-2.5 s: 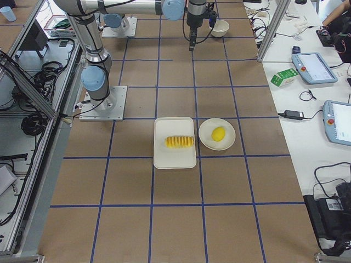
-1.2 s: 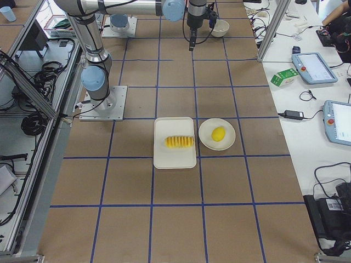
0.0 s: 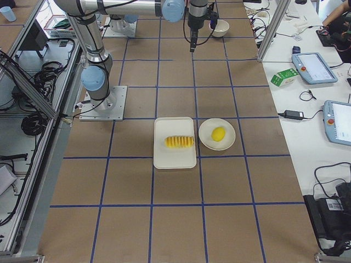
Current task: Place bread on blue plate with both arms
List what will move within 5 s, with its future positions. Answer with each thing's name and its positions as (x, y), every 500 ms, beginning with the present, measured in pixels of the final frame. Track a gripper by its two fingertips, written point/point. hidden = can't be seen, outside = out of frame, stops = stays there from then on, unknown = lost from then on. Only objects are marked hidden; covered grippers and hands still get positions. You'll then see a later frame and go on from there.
robot's right gripper: (193, 40)/(192, 51) (195, 54)/(193, 66) (188, 75)/(185, 88) (188, 80)/(186, 92) (189, 84)/(188, 97) (188, 97)/(189, 111) (192, 123)/(193, 138) (187, 127)/(187, 142) (179, 130)/(181, 145) (179, 130)/(181, 144) (180, 134)/(184, 148)

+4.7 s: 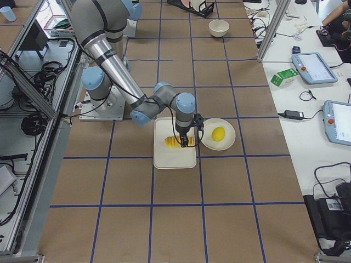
ridged yellow bread: (180, 142) (180, 142) (180, 143) (180, 141) (182, 136) (183, 131) (187, 114) (192, 96) (196, 79) (199, 64) (199, 56)
blue plate: hidden hidden hidden hidden hidden (203, 36) (199, 43) (195, 50) (193, 55) (193, 57) (194, 58)
robot's left gripper: outside outside outside outside (204, 1)/(204, 1) (202, 27)/(202, 27) (196, 38)/(196, 38) (195, 44)/(195, 44) (194, 47)/(194, 47) (194, 44)/(198, 45) (202, 31)/(206, 33)
robot's right gripper: (180, 132)/(183, 146) (180, 135)/(184, 149) (181, 137)/(183, 150) (182, 143)/(183, 147) (184, 139)/(184, 142) (186, 132)/(186, 134) (191, 112)/(191, 114) (195, 95)/(195, 97) (199, 76)/(199, 77) (201, 60)/(201, 62) (201, 55)/(201, 56)

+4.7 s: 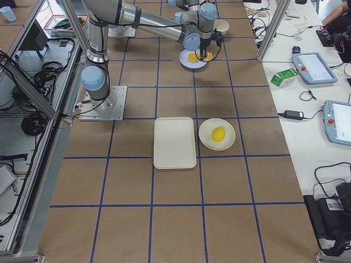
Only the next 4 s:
ridged yellow bread: (200, 57) (198, 55) (195, 54) (194, 58) (193, 60) stops
robot's left gripper: (197, 39)/(201, 40) (203, 21)/(207, 25) (199, 0)/(203, 5) outside outside outside outside stops
robot's right gripper: (202, 57)/(202, 59) (199, 54)/(199, 55) (197, 54)/(197, 56) (196, 54)/(196, 59) (197, 49)/(197, 59) (204, 45)/(205, 55) (206, 38)/(207, 48) (191, 23)/(193, 33) (188, 29)/(191, 39)

